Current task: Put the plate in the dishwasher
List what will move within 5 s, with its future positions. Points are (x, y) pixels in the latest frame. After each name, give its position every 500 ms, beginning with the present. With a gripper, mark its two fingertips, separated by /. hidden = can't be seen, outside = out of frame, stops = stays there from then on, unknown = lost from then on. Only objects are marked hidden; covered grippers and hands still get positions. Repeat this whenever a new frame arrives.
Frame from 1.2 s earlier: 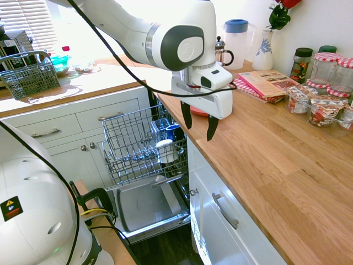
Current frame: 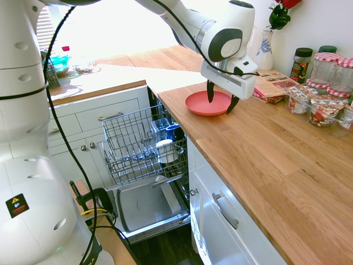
red plate: (209, 103) (209, 103) (208, 103) (204, 101) (190, 96) (177, 91) (136, 89) (110, 103) (115, 125) (118, 134) (119, 137)
robot gripper: (210, 103)/(227, 114) (215, 104)/(228, 113) (220, 106)/(228, 111) (220, 104)/(224, 107) (207, 95)/(210, 98) (194, 87)/(196, 89) (146, 79)/(148, 80) (110, 89)/(113, 89) (112, 111)/(114, 110) (114, 118)/(116, 117) (114, 120)/(117, 118)

